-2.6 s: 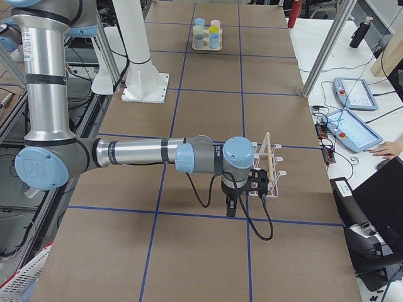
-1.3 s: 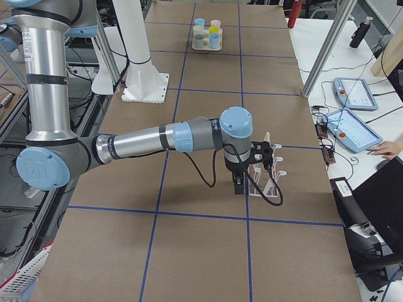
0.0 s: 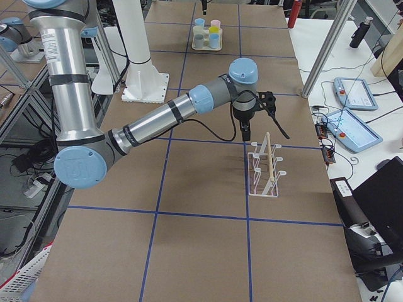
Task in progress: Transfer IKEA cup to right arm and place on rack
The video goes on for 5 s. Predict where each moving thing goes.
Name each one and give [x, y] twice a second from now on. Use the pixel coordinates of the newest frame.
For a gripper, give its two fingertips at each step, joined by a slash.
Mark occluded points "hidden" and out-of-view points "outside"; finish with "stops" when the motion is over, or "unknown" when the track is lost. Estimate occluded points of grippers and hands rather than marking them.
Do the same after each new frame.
light blue cup: [200, 25] [200, 25] [200, 25] [199, 23] [198, 19] [200, 15] [218, 10] [235, 5] [248, 3] [248, 10] [249, 17]
robot's left gripper: [204, 11]/[204, 15] [201, 14]/[201, 18] [199, 17]/[199, 21] [198, 20]/[198, 23] [198, 22]/[198, 23] [198, 12]/[198, 12] [211, 1]/[211, 1] outside outside [246, 14]/[246, 14] [245, 23]/[245, 22]
robot's right gripper: [243, 121]/[245, 139] [243, 108]/[246, 126] [241, 105]/[243, 122] [240, 103]/[243, 120] [241, 102]/[244, 118] [242, 99]/[245, 115] [246, 99]/[250, 115] [254, 96]/[257, 111] [261, 88]/[261, 104] [263, 76]/[260, 93] [262, 57]/[256, 74]

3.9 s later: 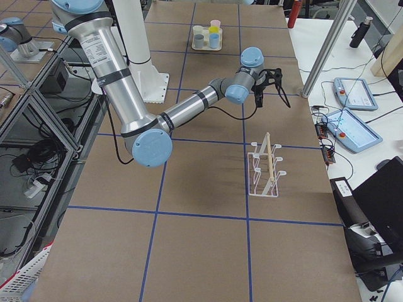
light blue cup: [248, 1] [248, 8] [249, 15] [248, 19] [246, 19] [244, 21] [243, 24] [243, 27] [243, 29] stops
robot's left gripper: outside [246, 9]/[246, 9] [245, 22]/[245, 22] [242, 26]/[243, 26] [240, 26]/[240, 25] [239, 28]/[240, 27] [238, 32]/[238, 32] [238, 33]/[238, 33] [237, 36]/[237, 36] stops
robot's right gripper: [260, 90]/[260, 106] [263, 80]/[261, 97] [262, 63]/[258, 80] [259, 40]/[253, 58] [256, 31]/[249, 48] [255, 27]/[248, 45] [253, 27]/[246, 44] stops

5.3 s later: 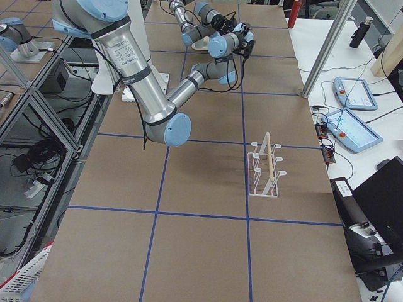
light blue cup: [243, 32] [245, 32] [252, 37] [277, 54] [281, 79] [281, 105] [271, 123] [260, 140] [248, 156] [250, 157] [252, 158]
robot's left gripper: [238, 39]/[238, 39] [234, 43]/[242, 30] [233, 44]/[242, 29] [235, 45]/[243, 29] [237, 47]/[242, 35] [238, 36]/[242, 30] [240, 18]/[243, 17] [240, 13]/[242, 14] stops
robot's right gripper: [250, 28]/[244, 44] [251, 29]/[246, 42] [261, 34]/[256, 46] [281, 44]/[276, 58] [293, 71]/[292, 86] [288, 97]/[288, 111] [276, 128]/[277, 141] [264, 147]/[265, 160] [257, 151]/[258, 162] [254, 155]/[256, 166] [257, 155]/[259, 165]

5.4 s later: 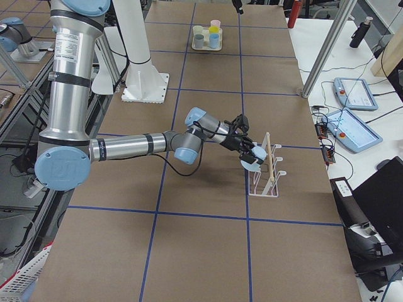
light blue cup: [253, 159] [254, 161] [255, 164] [257, 164] [259, 165] [260, 166] [262, 167] [263, 167] [262, 168] [260, 171] [258, 175]
robot's right gripper: [260, 153]/[262, 163] [262, 154]/[265, 164] [262, 158]/[264, 168] [264, 158]/[267, 168] [266, 159]/[269, 169] [268, 162]/[270, 171] [268, 161]/[271, 171] [269, 162]/[272, 172] [270, 159]/[273, 171] [269, 156]/[272, 169] [263, 142]/[266, 158]

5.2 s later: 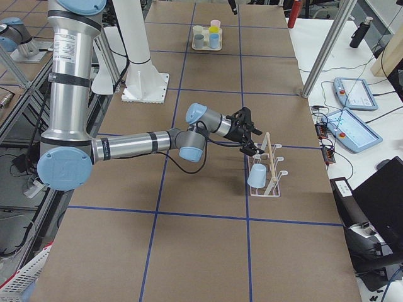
robot's left gripper: [234, 12]/[236, 15] [222, 8]/[223, 13] [209, 8]/[210, 13] [209, 13]/[210, 19] [211, 16]/[211, 21] [214, 15]/[215, 21] [217, 16]/[218, 22] [216, 16]/[218, 21] [215, 17]/[217, 23] [214, 20]/[215, 25] [212, 24]/[212, 26]
robot's right gripper: [261, 134]/[263, 152] [255, 110]/[254, 130] [247, 92]/[244, 112] [242, 81]/[239, 100] [240, 77]/[237, 96] stops

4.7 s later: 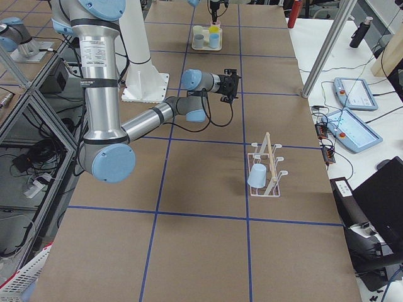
pink cup: [215, 26] [219, 17] [222, 8] hidden hidden hidden [259, 22] [256, 23] [252, 23] [249, 25] [244, 30]
robot's left gripper: [213, 21]/[214, 26] [212, 24]/[212, 24] [219, 9]/[219, 9] outside outside [254, 16]/[254, 16] [255, 26]/[256, 26] [253, 26]/[253, 26] [251, 27]/[252, 27] [245, 31]/[245, 31] [239, 37]/[239, 37]
robot's right gripper: [240, 79]/[237, 97] [240, 79]/[237, 97] [240, 79]/[237, 97] [240, 77]/[237, 95] [241, 72]/[238, 90] [242, 66]/[237, 84] [240, 54]/[235, 71] [240, 38]/[234, 54] [242, 28]/[235, 44] [245, 28]/[238, 44] [247, 30]/[240, 45]

